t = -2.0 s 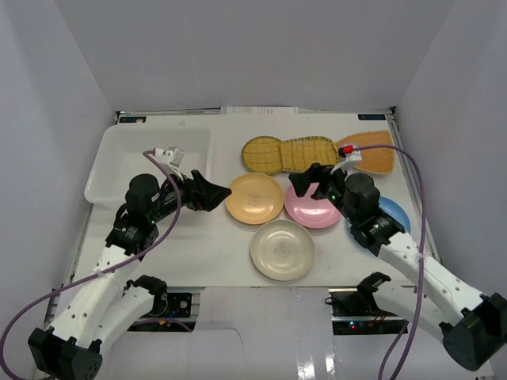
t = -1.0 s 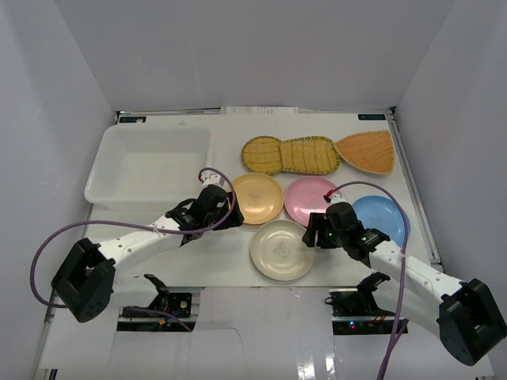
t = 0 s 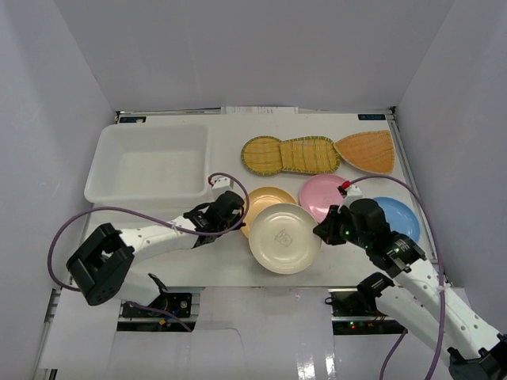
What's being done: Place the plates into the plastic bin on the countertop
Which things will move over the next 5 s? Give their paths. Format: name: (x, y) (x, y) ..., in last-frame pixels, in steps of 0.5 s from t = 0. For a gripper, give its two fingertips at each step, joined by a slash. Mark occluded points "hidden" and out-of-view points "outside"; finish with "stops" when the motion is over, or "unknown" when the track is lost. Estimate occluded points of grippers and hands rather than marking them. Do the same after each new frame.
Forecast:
orange plastic plate: (269, 213) (214, 172) (179, 151) (177, 168) (177, 173) stops
cream plastic plate: (284, 238) (272, 219) (247, 199) (207, 165) (180, 154) (173, 164) (176, 173) stops
pink plastic plate: (328, 199) (328, 199) (328, 199) (328, 199) (328, 199) (328, 199) (328, 199) (328, 199) (324, 196) (318, 189) (312, 182)
robot's left gripper: (241, 217)/(241, 217) (195, 149)/(195, 149) (152, 163)/(152, 163) (148, 183)/(166, 171) (126, 135)/(144, 119) (162, 136)/(180, 126) (208, 145)/(223, 139) (276, 207)/(292, 209) (287, 204)/(304, 204) (302, 200)/(306, 200) (285, 201)/(285, 201)
robot's right gripper: (314, 229)/(314, 229) (309, 200)/(309, 200) (279, 188)/(279, 188) (231, 146)/(231, 146) (213, 134)/(213, 134) (195, 155)/(202, 152) (224, 150)/(234, 146) (360, 194)/(375, 200) (359, 220)/(372, 225) (354, 225)/(364, 230) (359, 220)/(360, 220)

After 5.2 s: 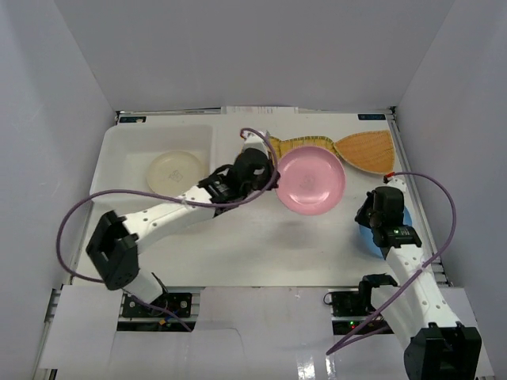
pink plastic plate: (310, 180) (178, 128) (175, 168) (175, 173) (175, 175) (175, 179) hidden hidden hidden hidden (175, 180)
blue plastic plate: (385, 228) (336, 190) (263, 149) (189, 136) (170, 161) (173, 179) stops
round woven plate: (264, 155) (264, 155) (264, 155) (264, 155) (264, 155) (264, 155) (264, 155) (264, 155) (266, 153) (264, 152) (240, 134)
orange fan-shaped woven plate: (368, 151) (368, 151) (368, 151) (368, 151) (368, 151) (368, 151) (368, 151) (368, 151) (367, 150) (370, 136) (357, 112)
robot's left gripper: (277, 173)/(277, 173) (145, 154)/(145, 154) (145, 185)/(156, 175) (124, 152)/(141, 134) (126, 111)/(146, 96) (147, 111)/(164, 100) (254, 160)/(268, 153) (250, 184)/(267, 173) (249, 169)/(262, 158) (251, 160)/(251, 160) (245, 149)/(245, 149)
robot's right gripper: (359, 211)/(360, 211) (317, 187)/(317, 187) (232, 150)/(232, 150) (175, 158)/(175, 158) (160, 188)/(160, 187) (162, 182)/(175, 162) (341, 159)/(355, 167) (377, 167)/(385, 185) (374, 163)/(375, 169) (377, 164)/(378, 165) (384, 138)/(384, 139)

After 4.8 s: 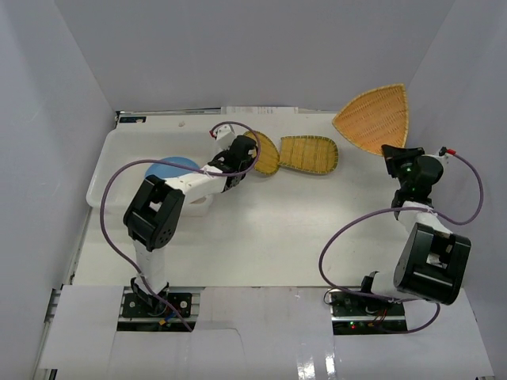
round woven plate: (259, 153) (213, 108) (170, 124) (169, 169) (169, 183) (170, 183) hidden hidden hidden (170, 183) hidden
orange fan-shaped woven plate: (375, 119) (332, 102) (267, 106) (200, 119) (167, 164) (172, 175) (175, 177) stops
oblong woven plate: (309, 154) (309, 154) (309, 154) (309, 154) (309, 154) (309, 154) (309, 154) (309, 154) (309, 154) (281, 139) (213, 143)
robot's left gripper: (247, 157)/(247, 157) (224, 123)/(224, 123) (137, 168)/(137, 168) (139, 189)/(150, 168) (116, 167)/(129, 146) (145, 157)/(159, 143) (184, 158)/(199, 152) (215, 178)/(230, 187) (215, 183)/(229, 195) (207, 177)/(224, 187) (180, 149)/(202, 161)
robot's right gripper: (385, 146)/(385, 147) (361, 126)/(361, 127) (266, 123)/(267, 123) (210, 130)/(212, 130) (196, 161)/(197, 161) (186, 168)/(205, 167) (259, 145)/(281, 147) (329, 158)/(348, 170) (334, 165)/(335, 166) (333, 142)/(334, 143) (242, 127)/(243, 127)

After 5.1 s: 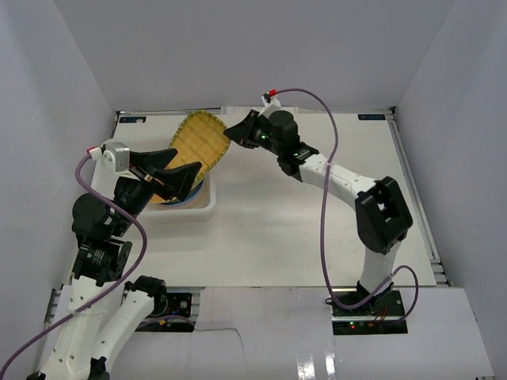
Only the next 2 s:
oblong woven plate: (197, 147) (175, 175) stops
robot's left gripper: (177, 148)/(200, 160) (178, 153)/(201, 160) (168, 154)/(193, 155) (164, 159)/(189, 161) (173, 180)/(196, 184)
robot's right gripper: (225, 131)/(226, 132) (196, 158)/(201, 158) (191, 147)/(211, 147) (247, 170)/(269, 164) (318, 190)/(341, 184)

